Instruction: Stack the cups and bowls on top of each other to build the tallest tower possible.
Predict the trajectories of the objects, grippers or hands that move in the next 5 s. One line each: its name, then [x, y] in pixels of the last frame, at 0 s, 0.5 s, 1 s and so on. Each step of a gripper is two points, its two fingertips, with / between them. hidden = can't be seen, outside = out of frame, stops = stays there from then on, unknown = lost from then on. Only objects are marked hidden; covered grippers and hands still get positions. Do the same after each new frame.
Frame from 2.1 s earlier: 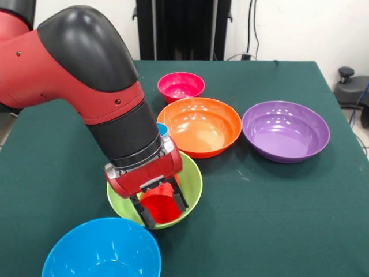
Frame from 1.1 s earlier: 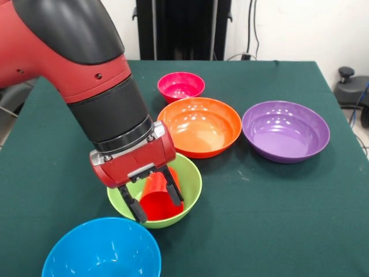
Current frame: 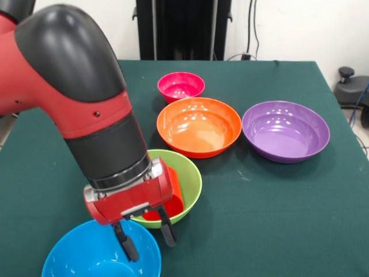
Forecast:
large blue bowl: [101, 261] [101, 261] [98, 264] [89, 267] [85, 268] [80, 266] [72, 259] [81, 245] [109, 223] [124, 196] [131, 186]
green bowl: [155, 189] [155, 189] [156, 187] [157, 187] [157, 187] [157, 187] [157, 187] [160, 184] [171, 175] [181, 165] [179, 166]
red cup: [162, 194] [162, 194] [163, 191] [164, 191] [164, 191] [164, 191] [163, 191] [165, 188] [173, 177] [184, 167] [178, 170]
orange bowl: [199, 128] [199, 128] [199, 128] [199, 128] [199, 128] [199, 128] [199, 128] [199, 128] [200, 125] [204, 117] [204, 117]
gripper: [171, 246]/[142, 258] [170, 257]/[144, 266] [165, 268]/[140, 276] outside outside [147, 272]/outside [115, 253]/[115, 253] [130, 232]/[130, 232] [154, 202]/[154, 202] [166, 173]/[166, 173] [174, 165]/[174, 165]

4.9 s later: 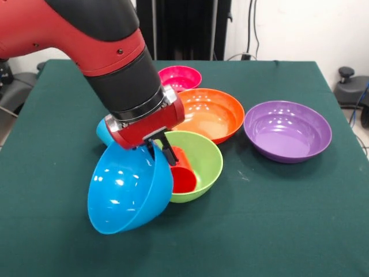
large blue bowl: [130, 186] [133, 185] [142, 169] [155, 148] [182, 146] [197, 143] [206, 142] [207, 146] [205, 146] [206, 142] [204, 138]
red cup: [175, 170] [187, 169] [187, 169] [187, 169] [187, 169] [177, 171] [173, 171] stops
gripper: [172, 166]/[172, 166] [175, 165]/[175, 165] [184, 151]/[184, 151] [197, 130]/[197, 130] [219, 124]/[219, 124] [236, 124]/[236, 124] [248, 115]/[230, 129] [249, 117]/[232, 131] [242, 120]/[239, 123] [240, 115]/[237, 118] [234, 109]/[231, 112]

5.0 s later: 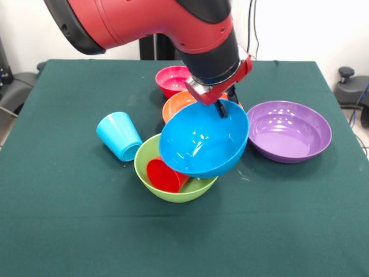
large blue bowl: [204, 138] [202, 133] [197, 128] [191, 128] [180, 135] [143, 134] [150, 145] [159, 147] [168, 141] [171, 158] [175, 163]
green bowl: [179, 167] [179, 167] [179, 167] [179, 167] [179, 167] [179, 167] [180, 170] [180, 177] stops
red cup: [172, 171] [172, 171] [172, 171] [172, 171] [172, 171] [182, 167] [178, 173] [182, 178] [187, 178] hidden hidden
gripper: [234, 109]/[231, 112] [215, 97]/[211, 100] [205, 89]/[203, 91] [202, 89]/[200, 91] [191, 97]/[189, 98] [183, 115]/[183, 115] [187, 120]/[187, 120] [192, 119]/[192, 119] [206, 115]/[206, 115] [217, 113]/[211, 117] [228, 111]/[207, 125]

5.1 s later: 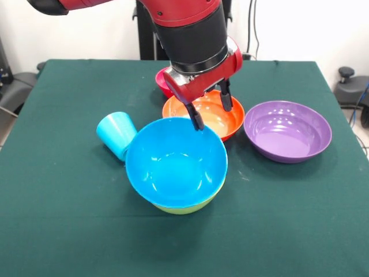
gripper: [228, 111]/[207, 125] [232, 109]/[211, 124] [254, 78]/[232, 95] [281, 55]/[259, 73] [323, 77]/[306, 94] [325, 103]/[309, 119] [293, 122]/[278, 136] [260, 108]/[245, 121] [265, 133]/[251, 146] [283, 146]/[270, 159] [293, 157]/[280, 170]

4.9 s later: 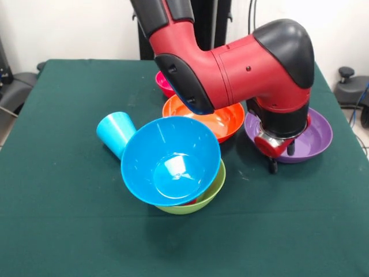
purple bowl: [288, 132] [289, 133] [290, 132] [295, 133] [303, 134] [311, 133] [317, 129] [316, 125] [308, 120] [285, 110] [240, 109]
gripper: [292, 156]/[279, 169] [293, 158]/[280, 171] [288, 163]/[285, 165] [287, 163]/[284, 165] [287, 157]/[287, 157] [285, 157]/[285, 157] [283, 155]/[283, 155] [278, 153]/[278, 153] [267, 150]/[267, 150] [242, 137]/[242, 137] [193, 134]/[193, 134]

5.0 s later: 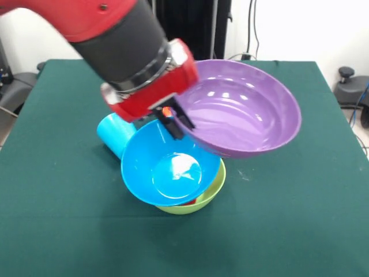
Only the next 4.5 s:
large blue bowl: [171, 161] [171, 161] [171, 161] [173, 162] [183, 162] [198, 161] [196, 162] [191, 165] [196, 161] [198, 160]
purple bowl: [236, 109] [211, 108] [205, 109] [206, 124] [208, 141] [211, 141] [208, 141] [204, 151] [209, 151] [211, 150]
gripper: [184, 134]/[184, 134] [158, 133]/[158, 133] [160, 133]/[160, 133] [161, 151]/[161, 151] [166, 162]/[166, 162] [171, 159]/[171, 159] [171, 149]/[167, 151] [178, 135]/[155, 149] [185, 127]/[163, 143] [186, 127]/[164, 143]

